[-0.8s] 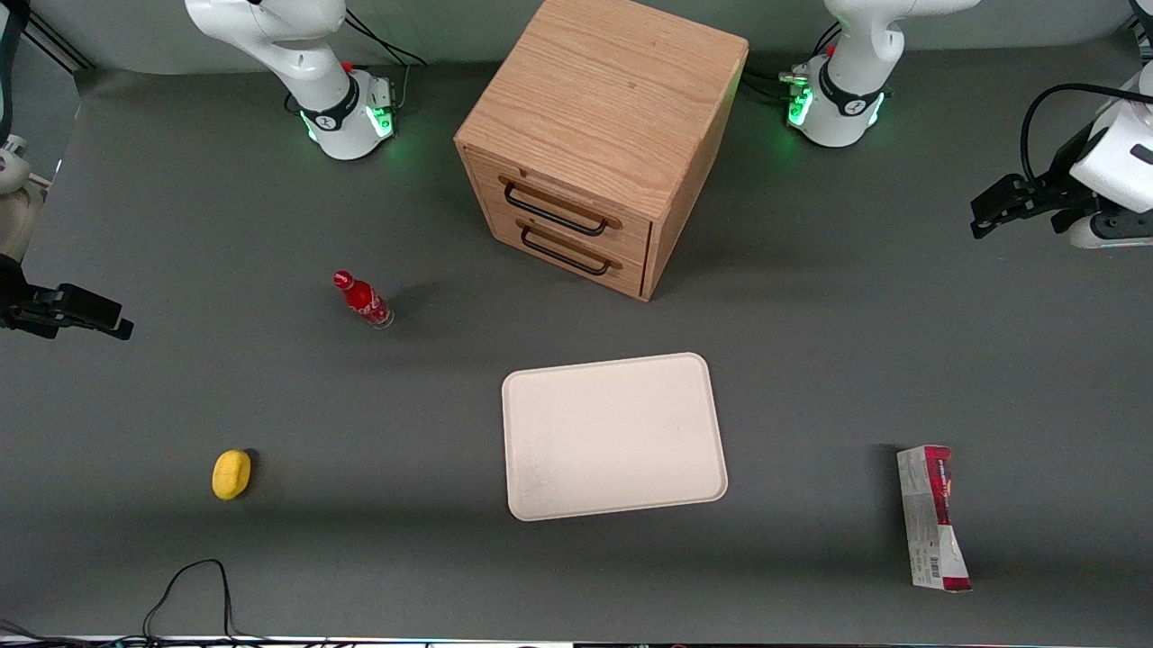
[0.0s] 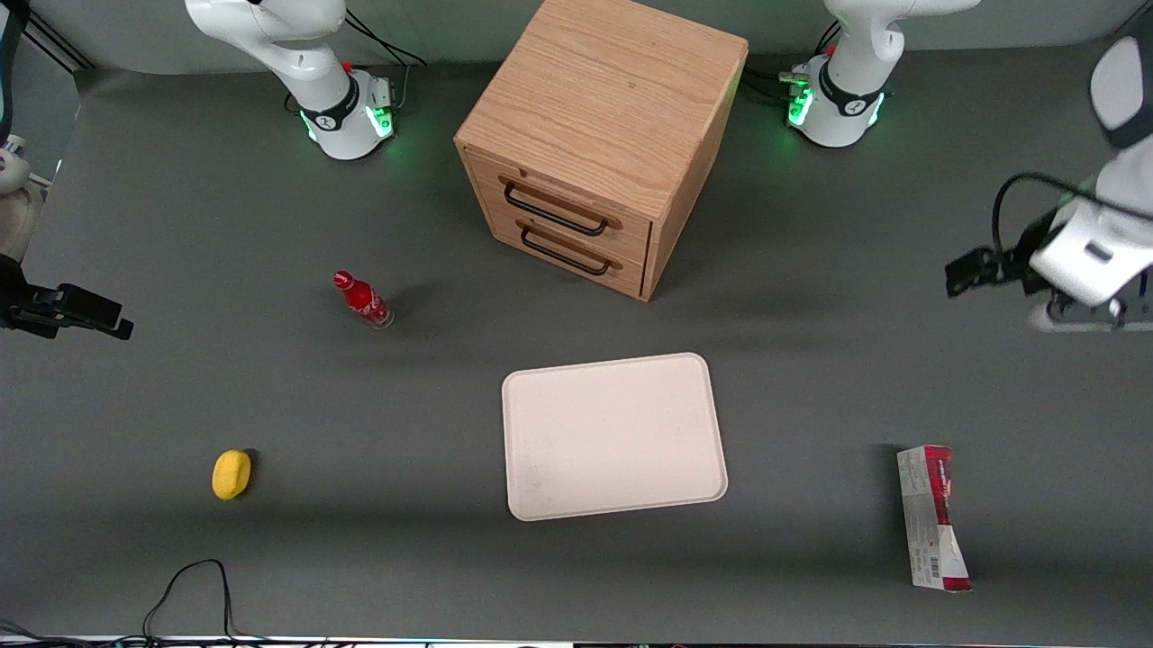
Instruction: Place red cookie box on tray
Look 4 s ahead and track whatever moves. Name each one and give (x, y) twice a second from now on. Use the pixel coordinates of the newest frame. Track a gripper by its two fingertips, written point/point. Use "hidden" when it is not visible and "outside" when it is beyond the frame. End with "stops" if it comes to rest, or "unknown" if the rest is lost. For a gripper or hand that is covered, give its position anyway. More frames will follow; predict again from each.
red and white cookie box: (933, 518) (933, 518) (933, 518) (931, 510) (928, 499) (832, 460) (711, 424) (686, 424) (688, 427)
right gripper: (949, 292)/(948, 272) (951, 389)/(932, 380) (953, 487)/(916, 488) (950, 505)/(913, 508) (946, 496)/(916, 498) (847, 458)/(821, 461) (723, 422)/(700, 425) (699, 421)/(674, 425) (764, 424)/(730, 429)

